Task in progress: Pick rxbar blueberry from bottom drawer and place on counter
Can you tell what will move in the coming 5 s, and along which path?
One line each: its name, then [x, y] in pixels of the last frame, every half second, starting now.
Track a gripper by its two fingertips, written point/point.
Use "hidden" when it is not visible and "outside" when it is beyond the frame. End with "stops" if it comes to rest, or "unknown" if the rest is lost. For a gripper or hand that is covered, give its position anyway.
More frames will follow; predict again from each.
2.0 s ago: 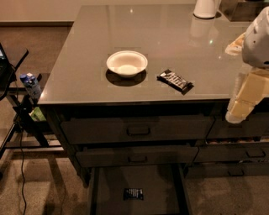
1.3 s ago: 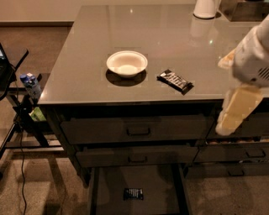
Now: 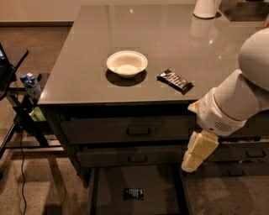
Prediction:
robot gripper: [189, 108]/[186, 169] [181, 126]/[175, 181] [178, 135]/[170, 187] [176, 141]/[169, 189] [174, 147]/[168, 192] [172, 153]/[164, 198] [164, 164]/[156, 209] [159, 169]/[153, 213] [157, 174]/[151, 213] [154, 182]/[148, 213] [150, 185]/[144, 213]

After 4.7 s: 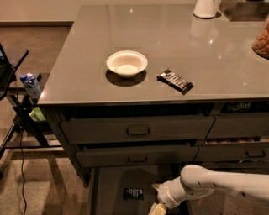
robot gripper: [153, 185]/[147, 213] [149, 186]/[143, 213] [145, 186]/[139, 213] [144, 184]/[137, 213] [141, 184]/[134, 213] [137, 182]/[129, 213] [136, 181]/[129, 213] [136, 181]/[130, 213] [137, 180]/[131, 212] stops

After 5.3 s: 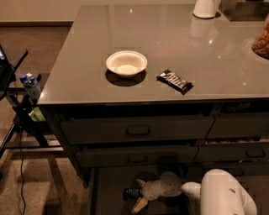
blue rxbar blueberry bar: [133, 194] [133, 193] [133, 193] [134, 190] [135, 189] [134, 189] [132, 191] [129, 189] [130, 185] [132, 182] [134, 182]
robot gripper: [137, 180]/[133, 212] [137, 180]/[132, 209] [137, 180]/[132, 202] [136, 181]/[133, 195] [136, 181]/[133, 194] [135, 182]/[132, 195] [132, 184]/[130, 195] [130, 183]/[128, 194] [130, 179]/[128, 190] [132, 175]/[130, 187] [134, 176]/[132, 187]

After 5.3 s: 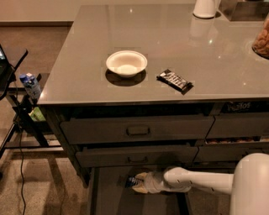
blue rxbar blueberry bar: [136, 183] [140, 183] [141, 184] [141, 181] [140, 177] [139, 173] [135, 169] [129, 163] [125, 156] [122, 148] [117, 136]
robot gripper: [136, 176]/[133, 188] [140, 177]/[137, 189] [142, 177]/[138, 189] [142, 174]/[138, 187] [140, 169]/[137, 183] [139, 165]/[135, 179] [135, 160]/[131, 176] [129, 154]/[125, 171] [125, 147]/[122, 164] [121, 138]/[118, 157] [116, 126]/[113, 145]

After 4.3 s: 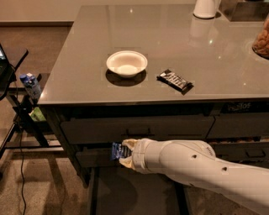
blue rxbar blueberry bar: [124, 152] [119, 140] [113, 126] [109, 115] [106, 109] [100, 101] [92, 94] [85, 89] [82, 85] [78, 81] [78, 81]
robot gripper: [123, 142]/[120, 160] [118, 130]/[115, 149] [112, 115]/[109, 135] [107, 104]/[106, 125] [104, 98]/[102, 119] [97, 90]/[96, 110] [88, 82]/[89, 102] [82, 77]/[83, 96] [78, 73]/[80, 92] [75, 69]/[76, 87] [74, 70]/[76, 86]

